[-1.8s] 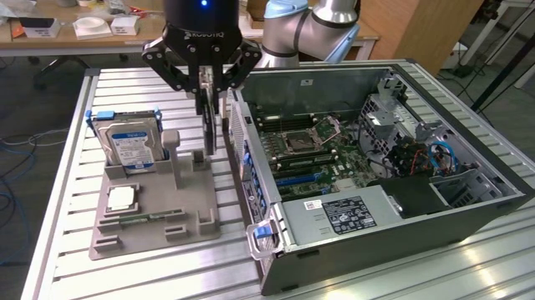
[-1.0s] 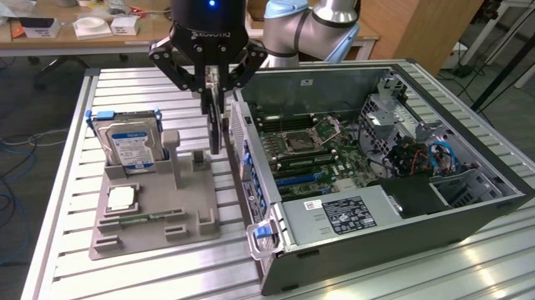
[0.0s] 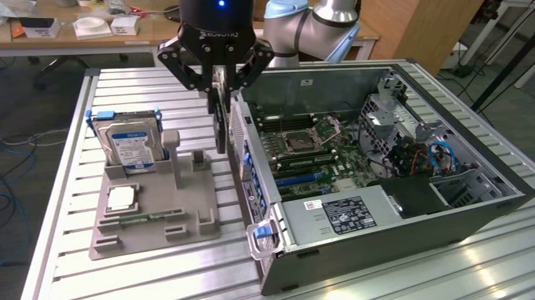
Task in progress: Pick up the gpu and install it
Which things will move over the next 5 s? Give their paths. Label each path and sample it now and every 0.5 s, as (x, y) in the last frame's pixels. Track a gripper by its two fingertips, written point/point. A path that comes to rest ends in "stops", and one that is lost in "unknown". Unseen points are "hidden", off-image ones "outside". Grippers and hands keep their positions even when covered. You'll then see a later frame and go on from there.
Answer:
graphics card: (221, 111) (224, 110) (227, 110) (231, 109) (234, 109) (236, 109) (240, 109) (244, 108) (247, 108) (250, 107) (253, 107)
gripper: (224, 110)/(212, 111) (227, 110)/(215, 111) (230, 110)/(218, 110) (233, 109)/(221, 110) (236, 109)/(224, 110) (239, 109)/(228, 110) (242, 109)/(231, 109) (245, 108)/(234, 109) (248, 108)/(237, 109) (251, 108)/(240, 108) (254, 107)/(243, 108)

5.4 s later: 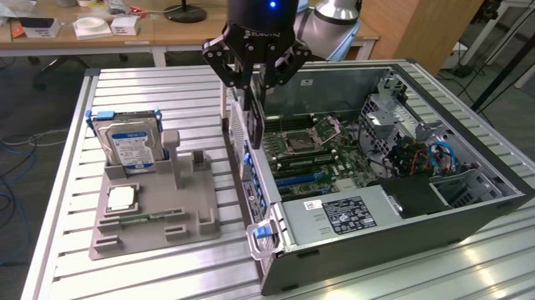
graphics card: (256, 107) (259, 106) (263, 106) (266, 106) (270, 106) (274, 105) (278, 105) (283, 104) (287, 104) (291, 103) (295, 103)
gripper: (257, 107)/(246, 108) (260, 107)/(249, 108) (264, 107)/(253, 107) (267, 106)/(256, 107) (271, 106)/(260, 107) (275, 106)/(264, 106) (278, 105)/(267, 106) (282, 105)/(271, 105) (286, 105)/(275, 105) (290, 104)/(280, 105) (295, 104)/(284, 104)

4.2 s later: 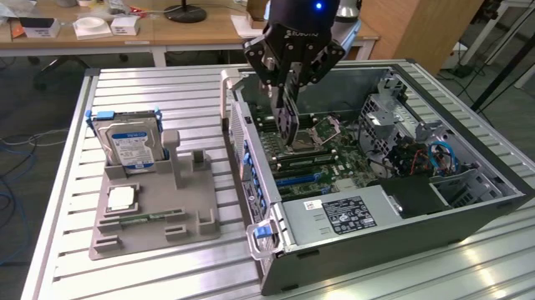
graphics card: (288, 103) (293, 103) (297, 102) (301, 102) (305, 102) (309, 101) (313, 101) (318, 100) (322, 100) (326, 99) (329, 99)
gripper: (288, 104)/(277, 105) (292, 104)/(282, 104) (297, 104)/(286, 104) (301, 103)/(291, 104) (305, 103)/(295, 103) (309, 102)/(299, 103) (313, 102)/(303, 102) (318, 102)/(308, 102) (323, 101)/(313, 102) (327, 101)/(317, 101) (332, 100)/(322, 101)

